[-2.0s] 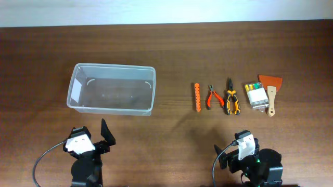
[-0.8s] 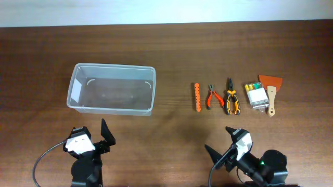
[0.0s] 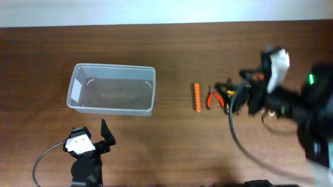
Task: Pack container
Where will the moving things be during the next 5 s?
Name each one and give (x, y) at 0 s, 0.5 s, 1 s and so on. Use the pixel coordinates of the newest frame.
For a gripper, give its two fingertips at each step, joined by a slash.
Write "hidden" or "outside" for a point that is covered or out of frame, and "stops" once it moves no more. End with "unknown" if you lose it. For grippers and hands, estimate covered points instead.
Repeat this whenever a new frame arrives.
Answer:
clear plastic bin: (111, 89) (111, 89) (111, 89) (119, 91) (126, 93) (134, 94) (137, 95) stops
robot's right gripper: (215, 84)/(238, 72) (151, 77)/(177, 71) (143, 92)/(162, 91) (158, 102)/(174, 101) (176, 105)/(191, 104) (184, 71)/(208, 70) (283, 74)/(304, 86) (266, 87)/(284, 95) (263, 88)/(280, 95) (263, 93)/(273, 97) (265, 95)/(271, 97)

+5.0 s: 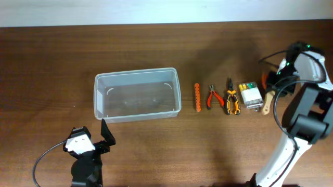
orange scraper with wooden handle: (271, 90) (229, 49) (136, 97) (139, 107) (143, 110) stops
clear pack of coloured screwdrivers: (251, 96) (251, 96) (251, 96) (251, 96) (251, 96) (251, 96) (251, 96) (252, 96) (250, 89) (248, 78) (209, 59)
robot's right gripper: (265, 93)/(271, 96) (220, 55)/(228, 53) (139, 99)/(139, 92) (142, 115)/(143, 95) (189, 64)/(211, 41) (241, 83)/(264, 85) (240, 90)/(259, 86) (245, 95)/(263, 92) (245, 100)/(254, 99) (241, 98)/(251, 99) (194, 64)/(205, 56)

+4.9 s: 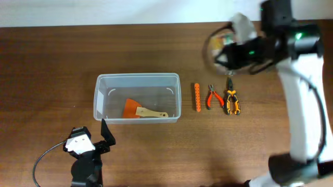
clear pack of coloured screwdrivers: (224, 54) (149, 83) (156, 94) stops
yellow and black long-nose pliers: (232, 98) (232, 98) (232, 98) (232, 98) (232, 98) (232, 98) (232, 98) (234, 98) (229, 99) (227, 91) (217, 59)
small red-handled cutters: (214, 98) hidden (214, 98) (214, 98) (214, 98) (214, 97) (214, 97) (213, 97) (206, 94) stops
orange bit holder strip: (197, 97) (197, 97) (197, 97) (197, 97) (197, 97) (197, 97) (197, 97) (196, 97) (190, 95) stops
robot's right gripper: (214, 59)/(225, 54) (146, 88)/(153, 76) (154, 101)/(162, 86) (160, 64)/(182, 44) (223, 61)/(250, 61) (229, 98)/(249, 98) (226, 103)/(244, 104) (230, 108)/(239, 109) (230, 109)/(237, 109) (233, 107)/(235, 107) (238, 72)/(240, 72)

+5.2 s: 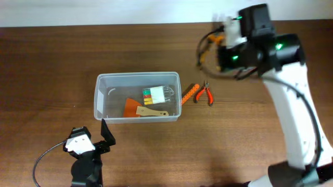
yellow and black long-nose pliers: (213, 46) (155, 70) (139, 85) (129, 100) (127, 103) stops
small red-handled cutters: (204, 94) (204, 94) (204, 94) (204, 94) (204, 94) (204, 94) (206, 94) (207, 76) (143, 84) (133, 96) (134, 99)
robot's right gripper: (219, 58)/(221, 58) (166, 70)/(167, 69) (148, 81)/(148, 79) (158, 85)/(173, 64) (212, 73)/(233, 74) (208, 99)/(220, 100) (213, 103)/(214, 103) (214, 86)/(214, 86) (156, 78)/(156, 78) (142, 92)/(142, 88) (152, 84)/(166, 63)

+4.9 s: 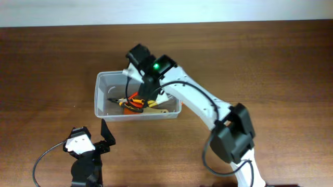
orange bit holder strip: (189, 95) (189, 95) (189, 95) (189, 95) (191, 98) (173, 97) (155, 96) (152, 97) (149, 102) stops
robot's right gripper: (148, 91)/(158, 69) (189, 62)/(212, 63) (185, 80)/(201, 90) (188, 91)/(199, 100) (193, 95)/(194, 97) (179, 68)/(181, 69) (132, 90)/(133, 88) (144, 96)/(147, 76) (129, 76)/(146, 54) (140, 70)/(162, 50) (262, 83)/(310, 58)

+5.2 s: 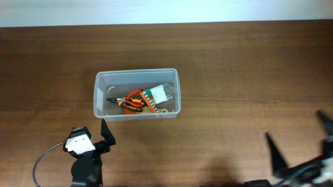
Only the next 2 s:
robot's right gripper: (265, 128)/(312, 108) (225, 140)/(252, 128) (217, 139)/(240, 129) stops

